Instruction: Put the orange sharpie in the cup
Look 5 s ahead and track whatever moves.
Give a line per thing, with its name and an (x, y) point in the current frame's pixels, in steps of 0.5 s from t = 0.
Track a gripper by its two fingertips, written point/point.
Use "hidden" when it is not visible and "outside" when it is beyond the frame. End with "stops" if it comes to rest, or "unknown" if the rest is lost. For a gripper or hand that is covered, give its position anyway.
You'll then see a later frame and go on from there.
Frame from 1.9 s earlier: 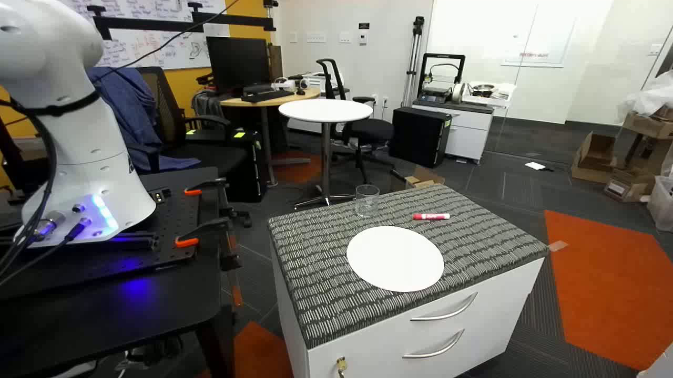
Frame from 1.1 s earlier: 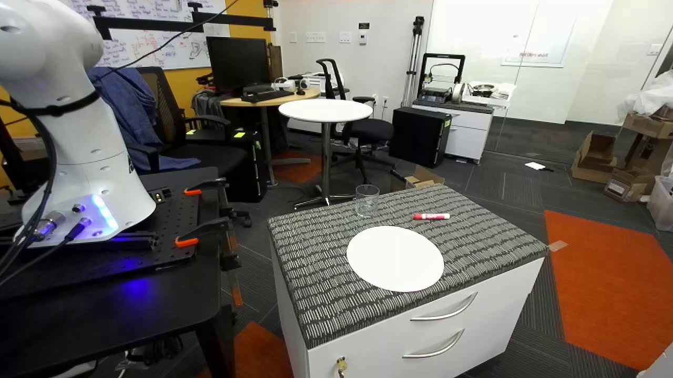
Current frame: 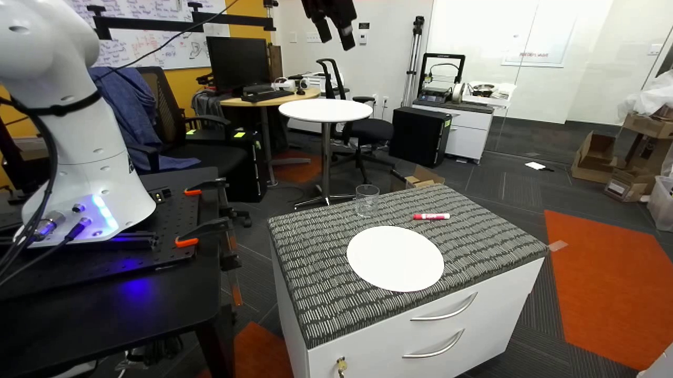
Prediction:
gripper: (352, 48)/(330, 42) (374, 64)/(351, 62) (377, 90)/(354, 87) (391, 104)/(368, 101) (409, 120)/(384, 117) (412, 130)/(388, 125) (414, 133)/(390, 129) (414, 147)/(391, 141) (421, 161)/(400, 153) (425, 170)/(407, 160) (430, 175)/(415, 164)

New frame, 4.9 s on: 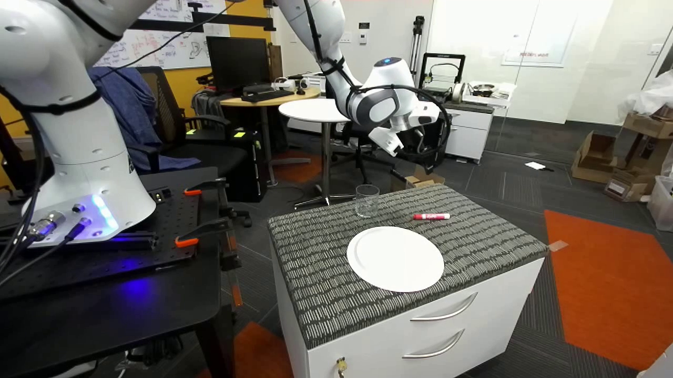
gripper: (430, 172)/(414, 161) (428, 186)/(413, 174) (428, 191)/(414, 180) (428, 193)/(414, 182) (423, 202)/(409, 191) (425, 208)/(413, 197) (427, 212)/(417, 201) (431, 217)/(421, 205) (428, 219)/(420, 206) (426, 219)/(420, 210) (424, 217)/(422, 214)

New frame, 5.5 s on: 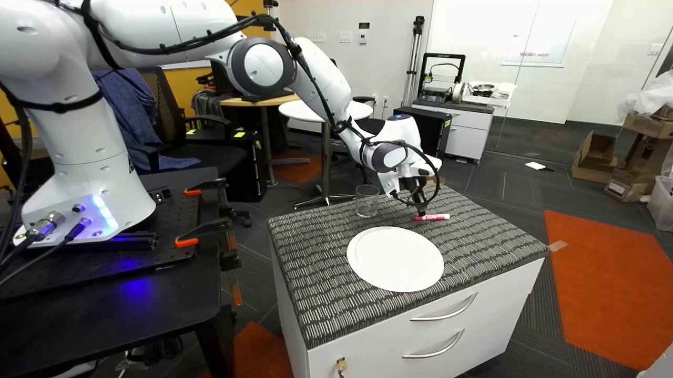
orange-red capped marker: (431, 216) (431, 216) (431, 216) (431, 217) (432, 217) (433, 217) (435, 216) (437, 214) (433, 208) (426, 198) (424, 199)
gripper: (423, 215)/(423, 214) (425, 218)/(421, 212) (425, 221)/(416, 208) (422, 223)/(415, 213) (419, 221)/(417, 218) (421, 221)/(419, 218) (429, 219)/(427, 216) (425, 218)/(422, 216) (419, 213)/(417, 211) (412, 201)/(409, 200) (410, 201)/(407, 200)

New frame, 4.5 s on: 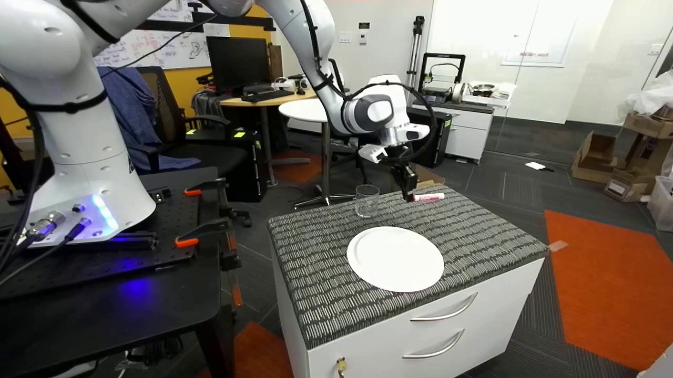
orange-red capped marker: (426, 197) (424, 199) (414, 203) (398, 201) (385, 191) (378, 182) (374, 178) (371, 180) (369, 182) (368, 183) (366, 191)
gripper: (411, 200)/(408, 199) (410, 201)/(407, 200) (402, 206)/(399, 205) (383, 203)/(380, 203) (372, 188)/(367, 189) (372, 180)/(366, 181) (374, 175)/(368, 176) (373, 176)/(367, 178) (369, 179)/(364, 180) (371, 179)/(365, 179) (375, 180)/(361, 181)

